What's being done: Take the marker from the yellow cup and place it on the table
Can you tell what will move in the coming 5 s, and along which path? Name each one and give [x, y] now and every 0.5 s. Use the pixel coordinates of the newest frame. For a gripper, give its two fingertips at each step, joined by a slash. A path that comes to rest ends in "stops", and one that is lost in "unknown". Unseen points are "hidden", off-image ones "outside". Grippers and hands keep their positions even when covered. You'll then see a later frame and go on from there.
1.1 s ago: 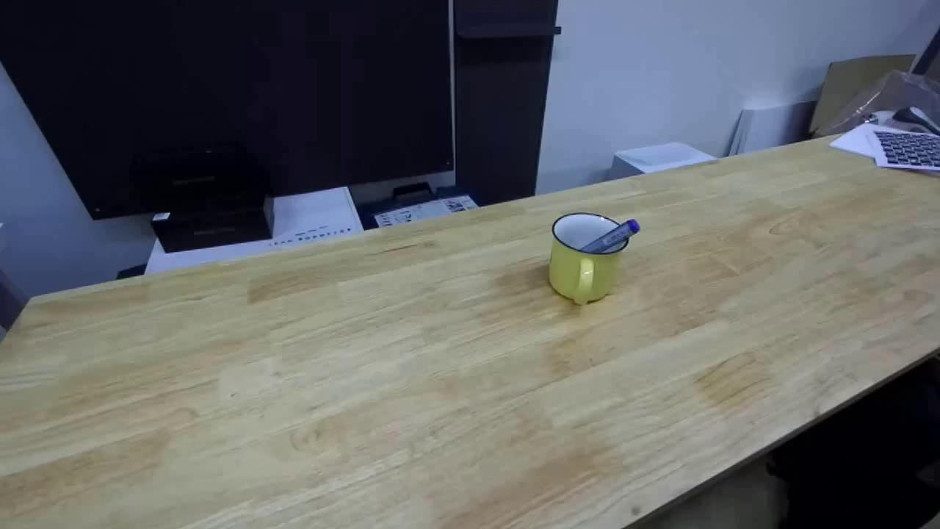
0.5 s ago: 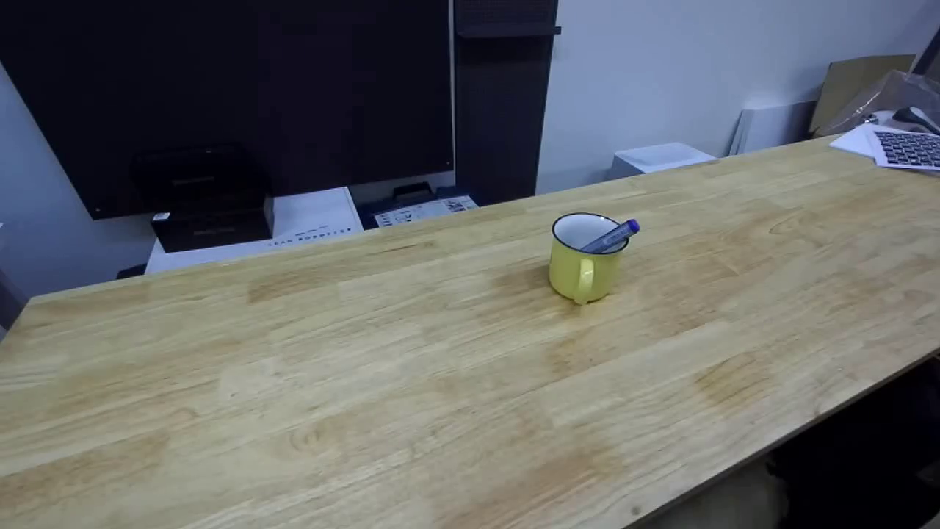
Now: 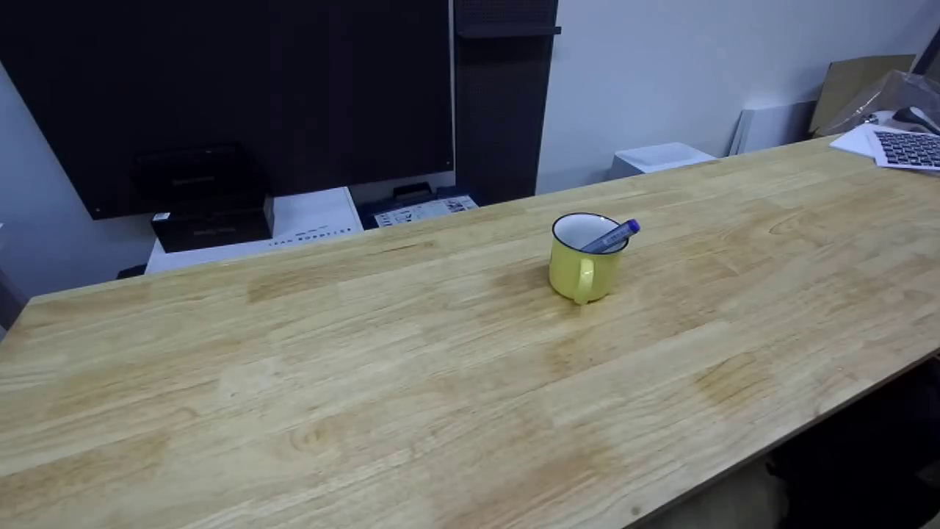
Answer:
gripper: outside outside [749, 50]/[699, 70] [737, 89]/[695, 111] [689, 147]/[669, 177] [666, 165]/[654, 198] [659, 181]/[651, 215] [642, 193]/[636, 227] [624, 203]/[618, 238] [623, 220]/[620, 239] [627, 225]/[625, 233]

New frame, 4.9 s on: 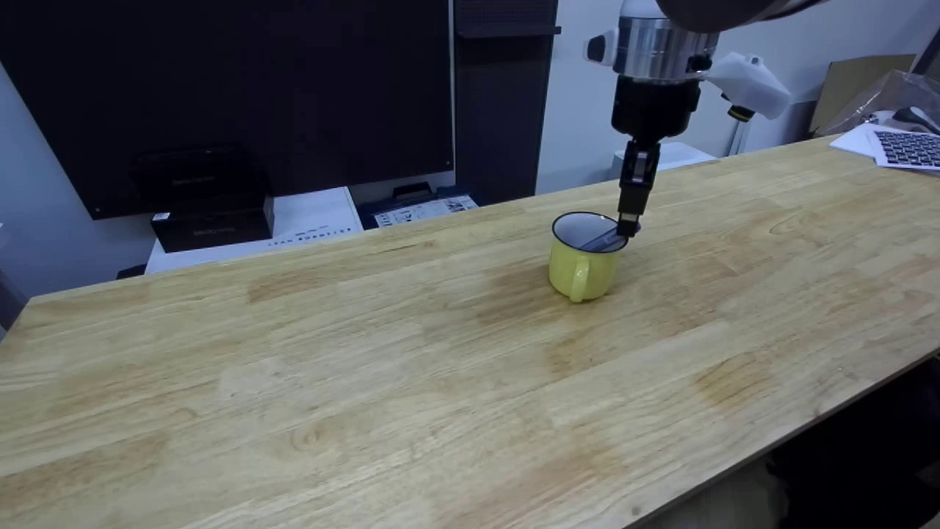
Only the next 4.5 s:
blue-capped marker: [599, 245] [605, 216] [634, 146] [718, 83] [758, 137] [748, 182] [687, 199] [626, 214] [631, 224] [626, 237]
gripper: [626, 225]/[625, 234] [633, 197]/[631, 205] [668, 117]/[665, 123] [760, 46]/[754, 56] [797, 111]/[790, 122] [782, 161]/[775, 173] [680, 201]/[673, 211] [657, 202]/[650, 210] [664, 212]/[657, 220] [657, 228]/[650, 236]

